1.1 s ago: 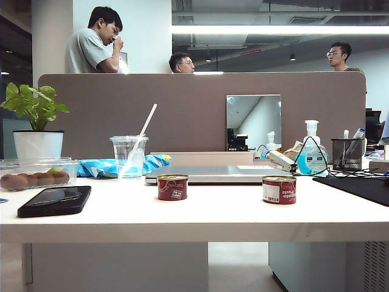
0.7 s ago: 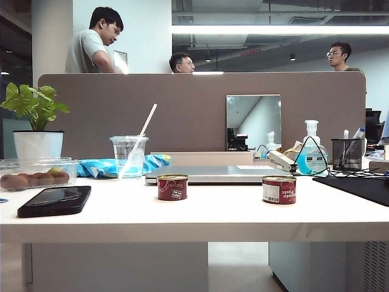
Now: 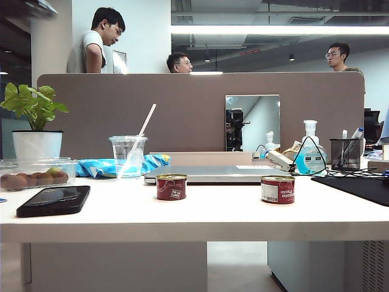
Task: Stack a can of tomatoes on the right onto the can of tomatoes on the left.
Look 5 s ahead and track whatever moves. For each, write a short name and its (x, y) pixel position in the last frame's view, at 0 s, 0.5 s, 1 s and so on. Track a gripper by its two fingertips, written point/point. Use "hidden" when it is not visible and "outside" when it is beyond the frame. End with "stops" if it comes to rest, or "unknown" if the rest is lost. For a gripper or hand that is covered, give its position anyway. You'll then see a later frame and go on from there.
red tomato paste can with white barcode label: (279, 190) (279, 190) (279, 190) (278, 190) (273, 189) (237, 167) (189, 145) (177, 165) (174, 165) (171, 166) (168, 167)
robot's left gripper: (49, 13)/(49, 13) (95, 46)/(95, 46) (92, 55)/(92, 55) (90, 59)/(90, 59) (89, 63)/(89, 63) (89, 63)/(89, 63) (90, 58)/(90, 58) stops
robot's right gripper: outside (271, 122)/(290, 121) (251, 157)/(286, 151) (254, 183)/(288, 177) (259, 182)/(281, 178) (240, 144)/(259, 142) (171, 135)/(190, 135) (163, 155)/(182, 153) (161, 156)/(180, 153) (158, 156)/(179, 153) (149, 152)/(176, 149)

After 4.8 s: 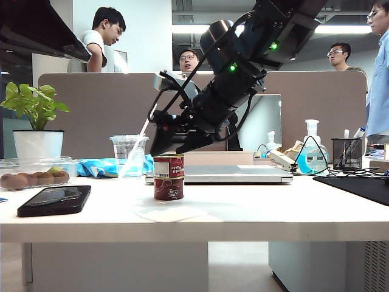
robot's left gripper: (90, 57)/(90, 57) (90, 57)/(90, 57) (74, 35)/(74, 35) (47, 19)/(47, 19) (47, 21)/(47, 21) (46, 22)/(46, 22) (48, 22)/(48, 22) (48, 22)/(48, 22) (48, 22)/(48, 22) (48, 22)/(48, 22) outside
robot's right gripper: (151, 154)/(176, 152) (151, 131)/(183, 129) (213, 69)/(214, 69) outside outside outside outside outside outside stops

